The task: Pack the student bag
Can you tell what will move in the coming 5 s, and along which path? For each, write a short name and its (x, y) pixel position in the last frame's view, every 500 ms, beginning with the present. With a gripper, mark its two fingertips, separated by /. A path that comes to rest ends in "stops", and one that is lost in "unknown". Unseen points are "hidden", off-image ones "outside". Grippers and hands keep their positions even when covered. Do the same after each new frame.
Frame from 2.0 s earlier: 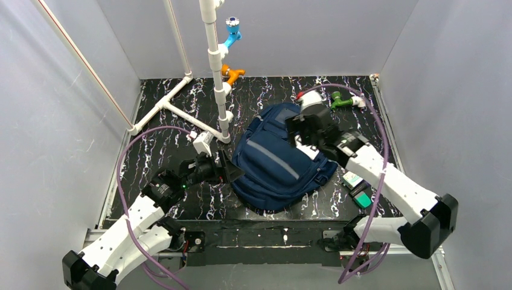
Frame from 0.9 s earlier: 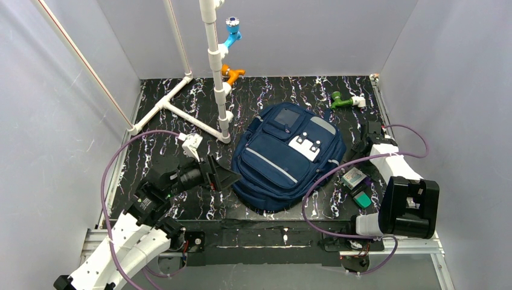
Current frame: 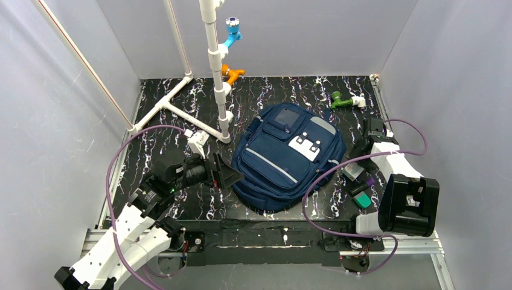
small white box: (352, 171) (335, 134) (285, 134) (253, 138) (243, 138) (238, 136) (231, 142) (216, 146) (221, 153) (227, 160) (241, 160)
left gripper: (244, 175)/(238, 179) (245, 172)/(239, 175) (245, 163)/(238, 169) (247, 154)/(241, 163) (243, 147)/(240, 157) (237, 142)/(237, 150) (229, 147)/(227, 153) (213, 150)/(217, 156) (219, 158)/(220, 163) (225, 166)/(223, 170) (241, 163)/(237, 168)
right gripper: (346, 162)/(358, 170) (332, 126)/(340, 134) (282, 127)/(293, 135) (248, 135)/(261, 143) (238, 136)/(251, 144) (235, 135)/(247, 143) (251, 138)/(270, 146) (249, 161)/(264, 177) (256, 163)/(268, 175) (263, 163)/(274, 171) (270, 161)/(278, 167)

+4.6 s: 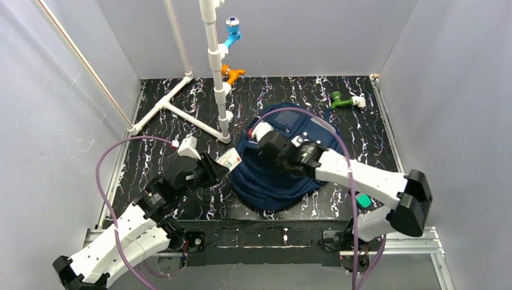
small white box: (228, 161) (243, 160) (257, 158) (260, 156) (259, 156) (261, 156) (260, 157) hidden hidden hidden hidden
left gripper: (226, 167)/(224, 171) (243, 163)/(239, 168) (259, 158)/(254, 164) (266, 151)/(262, 159) (263, 150)/(257, 166) (259, 157)/(254, 165) (256, 154)/(247, 165) (250, 155)/(241, 163) (252, 159)/(244, 165) (240, 166)/(234, 171) (236, 165)/(231, 172)
right gripper: (264, 163)/(274, 171) (270, 160)/(279, 167) (276, 158)/(282, 163) (275, 156)/(282, 162) (275, 156)/(282, 162) (275, 156)/(282, 162) (271, 159)/(279, 165) (293, 145)/(304, 148) (290, 153)/(303, 154) (250, 167)/(265, 179) (237, 168)/(248, 179)

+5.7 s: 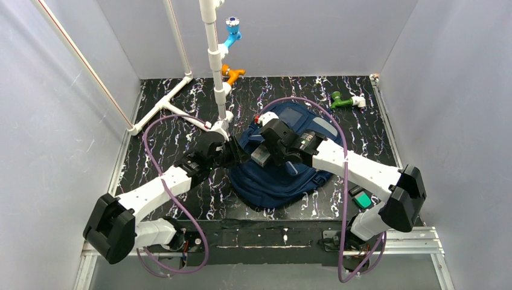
small white box: (262, 155) (264, 156) (275, 162) hidden hidden hidden hidden hidden hidden hidden hidden
black highlighter with purple cap: (362, 187) (362, 187) (362, 187) (362, 187) (362, 187) (362, 187) (362, 187) (361, 186) (354, 181) (321, 147) (277, 135)
left gripper: (250, 156)/(245, 161) (252, 150)/(248, 155) (267, 156)/(263, 161) (280, 154)/(276, 160) (272, 165)/(265, 170) (254, 176)/(247, 180) (248, 180)/(241, 184) (247, 180)/(240, 184) (248, 178)/(241, 182) (254, 171)/(246, 176) (261, 165)/(253, 170)
right gripper: (271, 159)/(278, 165) (271, 159)/(278, 165) (273, 159)/(279, 164) (275, 156)/(281, 161) (272, 158)/(280, 163) (300, 152)/(312, 154) (354, 162)/(366, 169) (353, 178)/(366, 185) (354, 173)/(361, 180) (319, 145)/(326, 153) (274, 130)/(283, 138)

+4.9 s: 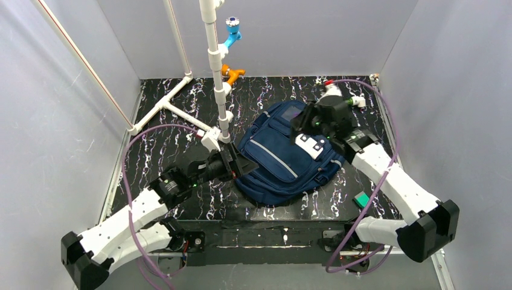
black highlighter with purple cap: (296, 122) (256, 153) (251, 157) (238, 169) (241, 168) (260, 159) hidden hidden hidden hidden hidden
left gripper: (258, 166)/(250, 171) (259, 158)/(254, 164) (256, 161)/(251, 166) (244, 172)/(240, 176) (247, 171)/(243, 175) (266, 160)/(262, 165) (273, 152)/(269, 158) (260, 153)/(254, 160) (249, 154)/(240, 162) (249, 160)/(242, 166) (253, 163)/(246, 167)
right gripper: (292, 124)/(299, 132) (254, 147)/(263, 151) (248, 150)/(260, 154) (261, 159)/(273, 160) (259, 169)/(269, 178) (277, 153)/(284, 157) (279, 150)/(286, 154) (278, 152)/(289, 153) (282, 156)/(296, 155) (327, 172)/(342, 181) (354, 184)/(369, 202)

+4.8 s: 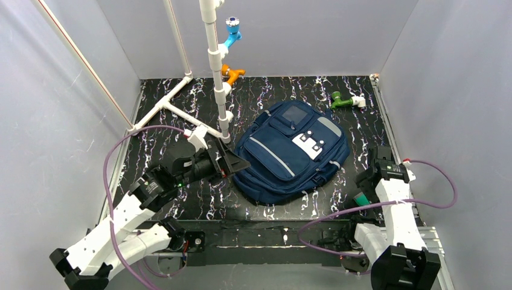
green eraser: (362, 200) (362, 200) hidden hidden (359, 179) (362, 160) (311, 135) (276, 129) (268, 132) (259, 135) (239, 150)
left gripper: (250, 164)/(242, 169) (259, 159)/(251, 163) (263, 152)/(256, 155) (263, 151)/(256, 154) (263, 149)/(256, 152) (260, 151)/(253, 154) (261, 146)/(253, 151) (262, 141)/(255, 147) (262, 137)/(258, 144) (261, 135)/(259, 143) (241, 151)/(239, 157)
right gripper: (356, 182)/(370, 198) (349, 187)/(366, 207) (343, 172)/(357, 188) (348, 171)/(361, 183) (354, 172)/(366, 181) (357, 155)/(368, 164) (305, 130)/(317, 140) (271, 123)/(283, 134) (264, 126)/(275, 137) (257, 130)/(268, 141) (256, 141)/(271, 150)

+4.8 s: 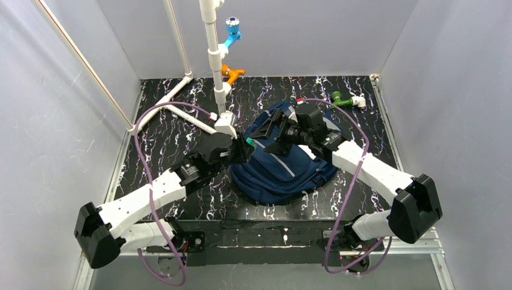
green eraser: (250, 143) (216, 167) (212, 173) (239, 173) (249, 155) hidden hidden hidden hidden (265, 153) hidden
left gripper: (251, 144)/(250, 151) (217, 167)/(214, 173) (215, 174)/(211, 179) (241, 173)/(237, 179) (251, 153)/(247, 158) (266, 145)/(262, 151) (270, 143)/(266, 149) (268, 141)/(265, 150) (265, 137)/(261, 154) (262, 145)/(254, 157) (251, 160)/(243, 166)
right gripper: (252, 135)/(266, 150) (264, 154)/(282, 151) (248, 167)/(262, 179) (246, 164)/(256, 174) (261, 163)/(267, 169) (266, 157)/(273, 163) (267, 156)/(274, 162) (268, 156)/(274, 162) (269, 155)/(276, 161) (270, 155)/(276, 161) (252, 169)/(267, 188)

